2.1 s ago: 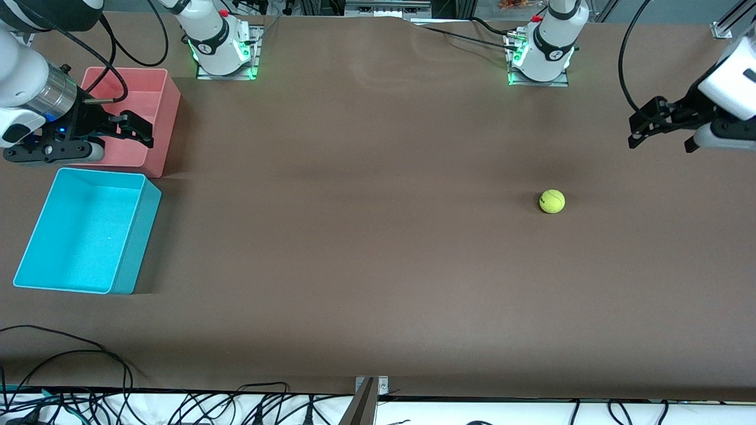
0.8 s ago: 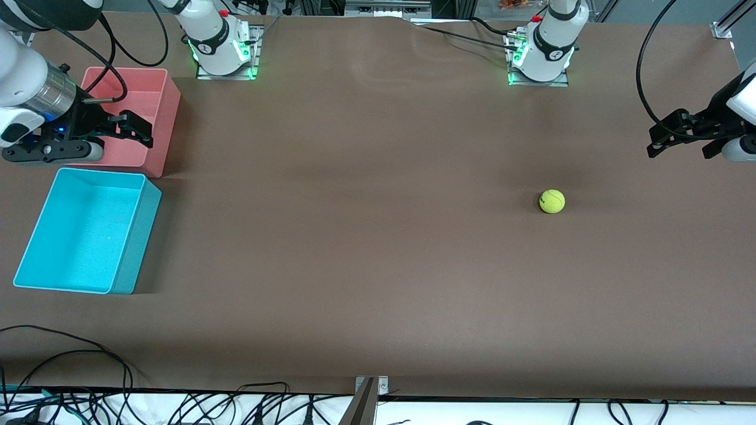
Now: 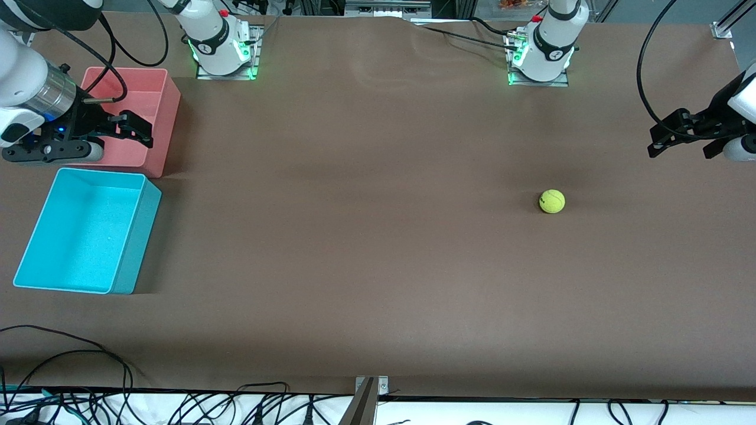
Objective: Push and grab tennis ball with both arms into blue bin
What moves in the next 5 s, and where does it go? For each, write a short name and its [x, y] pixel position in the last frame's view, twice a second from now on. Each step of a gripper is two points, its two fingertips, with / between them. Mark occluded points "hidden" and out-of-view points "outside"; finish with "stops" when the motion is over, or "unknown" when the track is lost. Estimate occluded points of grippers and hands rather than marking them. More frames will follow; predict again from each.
robot's left gripper: [651, 152]/[702, 153] [651, 152]/[702, 153] [650, 151]/[701, 153] [641, 158]/[690, 160] [610, 185]/[653, 188] [596, 190]/[636, 192] [578, 185]/[613, 192] [565, 173]/[596, 186] [572, 175]/[587, 190] [581, 188]/[581, 188] [580, 199]/[580, 199]

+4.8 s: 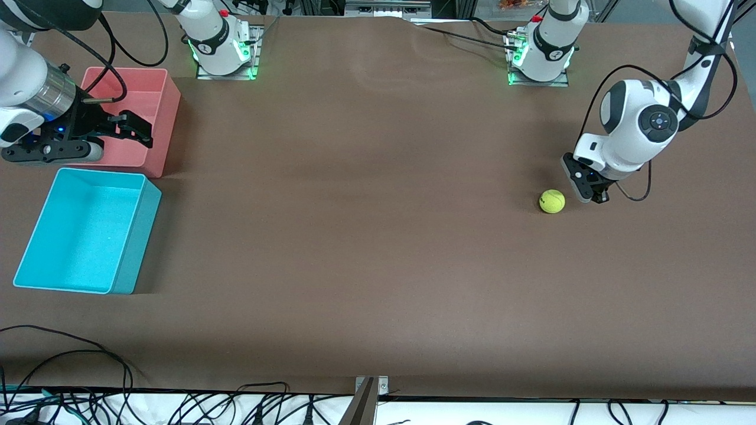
yellow tennis ball: [552, 202] [552, 202] [516, 197] [443, 185] [378, 172] [321, 159] [279, 145] [253, 133] [243, 125] [247, 121] [251, 122]
robot's left gripper: [579, 192]/[579, 192] [580, 204]/[580, 205] [543, 203]/[543, 203] [570, 207]/[571, 208] [584, 212]/[584, 212] [591, 200]/[592, 200] [605, 190]/[606, 190] [615, 177]/[615, 177] [625, 162]/[625, 162] [636, 153]/[636, 153] [634, 147]/[637, 147]
robot's right gripper: [105, 147]/[149, 144] [105, 147]/[149, 144] [105, 147]/[149, 144] [105, 147]/[149, 144] [105, 147]/[149, 144] [105, 147]/[149, 144] [105, 146]/[150, 143] [108, 141]/[152, 138] [131, 122]/[172, 118] [174, 120]/[210, 114] [214, 122]/[244, 115]

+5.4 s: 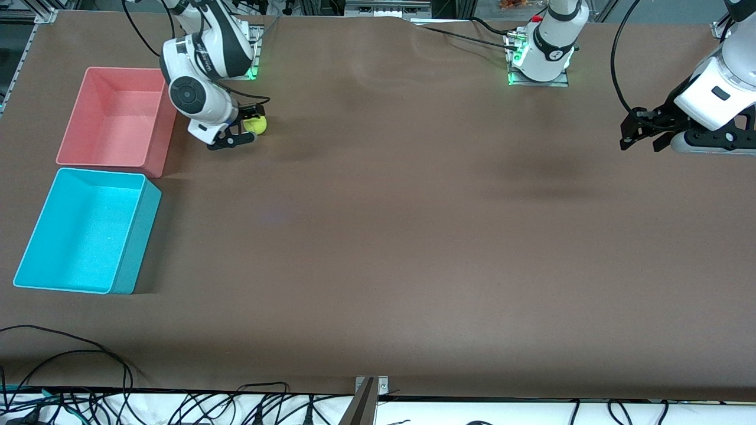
yellow tennis ball: [255, 123] [255, 125] [257, 130] [251, 143] [203, 169] [143, 190] [125, 201] [122, 206] [128, 206] stops
robot's left gripper: [623, 145]/[652, 146] [622, 141]/[669, 144] [629, 140]/[676, 142] [635, 153]/[684, 155] [627, 159]/[675, 162] [625, 159]/[673, 162] [625, 159]/[673, 162] [622, 158]/[670, 162] stops
robot's right gripper: [227, 121]/[256, 115] [238, 125]/[266, 119] [248, 122]/[266, 118] [252, 142]/[270, 137] [189, 164]/[211, 159] [123, 195]/[145, 186] [115, 208]/[134, 198] [116, 204]/[132, 194] [114, 207]/[137, 193] [97, 200]/[122, 184] [95, 190]/[125, 173]

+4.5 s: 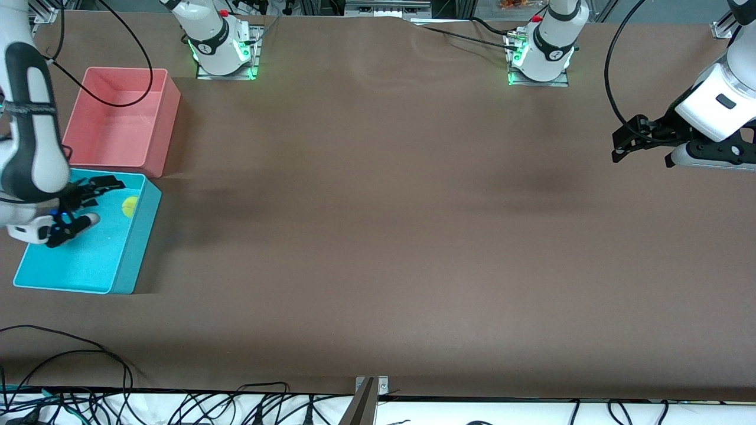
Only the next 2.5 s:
robot's right gripper: [97, 200]/[122, 184] [95, 190]/[125, 173] [123, 185]/[162, 172] [132, 184]/[176, 180] [96, 148]/[141, 147] [79, 141]/[124, 143]

